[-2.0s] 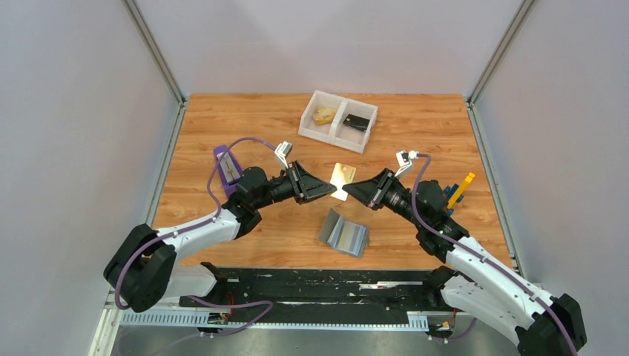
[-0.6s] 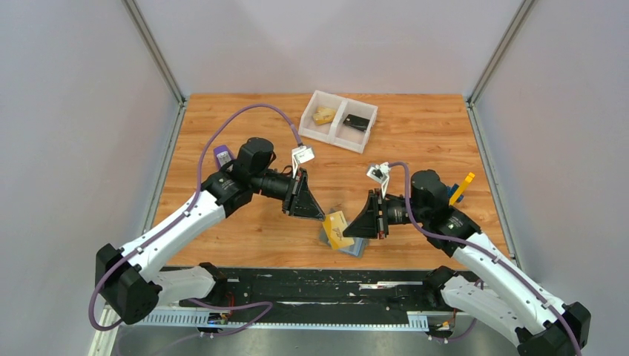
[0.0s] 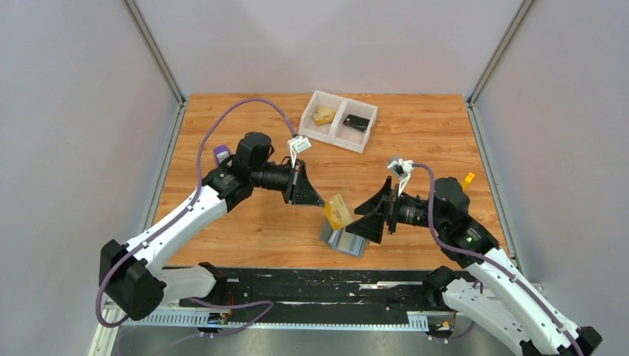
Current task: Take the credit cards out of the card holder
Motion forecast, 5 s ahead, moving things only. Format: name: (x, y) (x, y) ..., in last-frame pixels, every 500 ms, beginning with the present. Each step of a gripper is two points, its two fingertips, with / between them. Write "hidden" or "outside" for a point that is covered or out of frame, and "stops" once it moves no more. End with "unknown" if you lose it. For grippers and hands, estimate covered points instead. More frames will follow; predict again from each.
gold credit card: (338, 211) (322, 146) (318, 116) stops
robot's left gripper: (324, 202)/(324, 202) (308, 135)/(308, 135) (308, 105)/(308, 105) (312, 111)/(312, 111) (314, 108)/(316, 107) (316, 108)/(320, 105) (315, 100)/(320, 97) (314, 167)/(322, 164) (321, 206)/(332, 207) (326, 218)/(334, 220) (328, 228)/(328, 228)
robot's right gripper: (346, 227)/(353, 210) (352, 211)/(365, 198) (348, 192)/(366, 184) (340, 187)/(361, 181) (340, 185)/(362, 178) (340, 183)/(363, 176) (347, 183)/(372, 183) (355, 209)/(375, 215) (354, 223)/(365, 229) (347, 233)/(357, 242) (350, 232)/(360, 240)

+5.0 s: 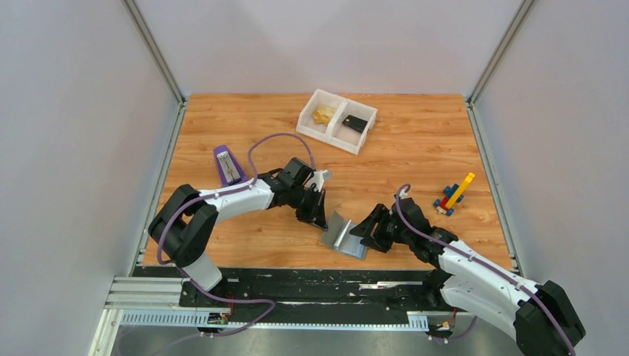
robot's right gripper: (351, 232)/(360, 240) (353, 233)/(363, 242) (351, 237)/(361, 245) (352, 232)/(363, 241) (352, 233)/(363, 241) (350, 233)/(360, 240) (347, 232)/(356, 237) (338, 230)/(346, 235) (332, 225)/(339, 230) (328, 227)/(335, 231) (323, 237)/(329, 239)

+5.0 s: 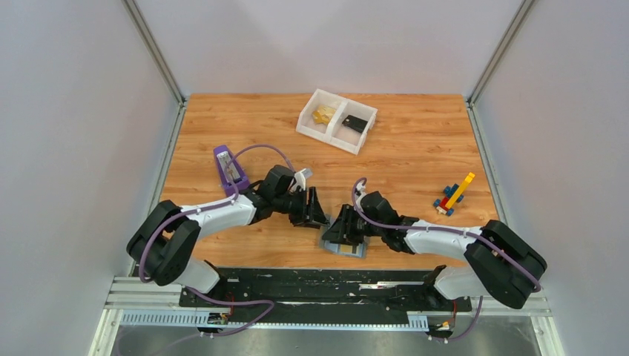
robot's left gripper: (321, 226)/(329, 223) (325, 227)/(331, 225) (326, 229)/(326, 229) (320, 220)/(327, 219) (327, 216)/(329, 216) (328, 228)/(328, 228) (327, 232)/(330, 232) (333, 234)/(335, 233) (334, 234)/(336, 234) (337, 235)/(338, 235) (338, 238)/(338, 238)
robot's right gripper: (323, 237)/(329, 239) (323, 237)/(329, 239) (328, 235)/(336, 237) (332, 236)/(338, 237) (321, 234)/(325, 236) (327, 236)/(331, 237) (339, 239)/(343, 241) (343, 243)/(347, 244) stops

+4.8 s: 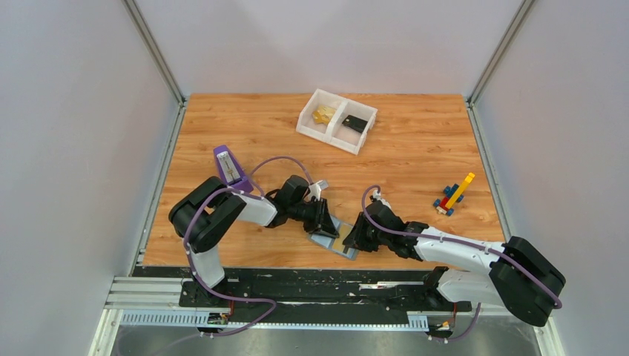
gold credit card with black stripe: (343, 238) (344, 239) (344, 239) (342, 237) (340, 235) (340, 235) (337, 233) (332, 231) stops
robot's left gripper: (337, 236)/(339, 236) (337, 239)/(337, 239) (332, 238)/(332, 238) (331, 237)/(335, 237) (333, 236)/(337, 236) (333, 236)/(333, 236) (330, 233)/(330, 233) (323, 230)/(323, 230) (317, 225)/(317, 225) (316, 221)/(322, 221) (314, 225)/(322, 225)
robot's right gripper: (344, 242)/(348, 244) (344, 242)/(348, 243) (349, 240)/(355, 243) (349, 239)/(354, 241) (349, 237)/(353, 238) (349, 236)/(353, 237) (350, 236)/(353, 237) (350, 235)/(354, 236) (351, 227)/(355, 227) (340, 224)/(348, 224) (326, 225)/(337, 228)

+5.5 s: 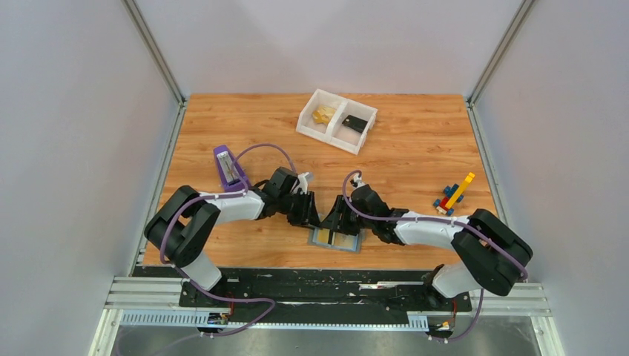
gold credit card with black stripe: (327, 231) (326, 231) (320, 232) (317, 232) (317, 232) (315, 232) (314, 233) (313, 229) (313, 220) hidden hidden
robot's left gripper: (317, 227)/(322, 227) (320, 227)/(320, 227) (313, 228)/(315, 228) (306, 229)/(309, 228) (312, 229)/(312, 229) (308, 229)/(308, 229) (309, 230)/(309, 230) (307, 228)/(307, 228) (309, 221)/(309, 221) (310, 217)/(310, 217) (305, 214)/(306, 214)
robot's right gripper: (321, 224)/(331, 227) (319, 225)/(329, 228) (330, 229)/(340, 232) (334, 229)/(344, 232) (325, 226)/(334, 229) (317, 227)/(326, 230) (316, 227)/(325, 231) (319, 228)/(328, 231) (309, 226)/(318, 220) (301, 233)/(314, 219) (309, 221)/(310, 220)

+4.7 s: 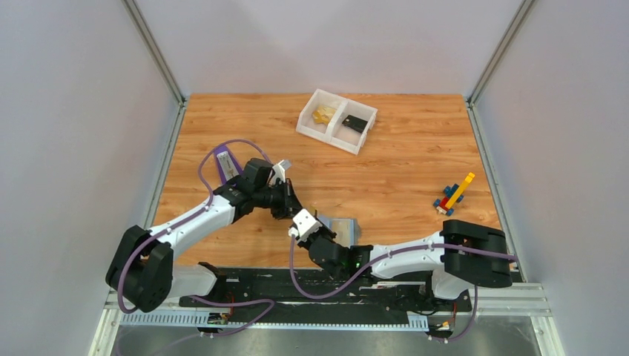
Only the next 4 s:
gold credit card with black stripe: hidden hidden (331, 206) (332, 210) (333, 215) (339, 205) (342, 198) (340, 207) (337, 220)
robot's left gripper: (309, 216)/(309, 216) (302, 202)/(309, 201) (304, 196)/(311, 196) (315, 197)/(319, 199) (319, 201)/(321, 204) (324, 200)/(327, 202) (334, 197)/(334, 197) (333, 203)/(333, 203) (325, 219)/(325, 219)
robot's right gripper: (305, 224)/(311, 219) (312, 218)/(313, 218) (335, 203)/(336, 203) (345, 207)/(346, 207) (339, 211)/(340, 211) (352, 198)/(353, 198) (350, 196)/(351, 196) (343, 219)/(352, 215) (343, 212)/(355, 203)

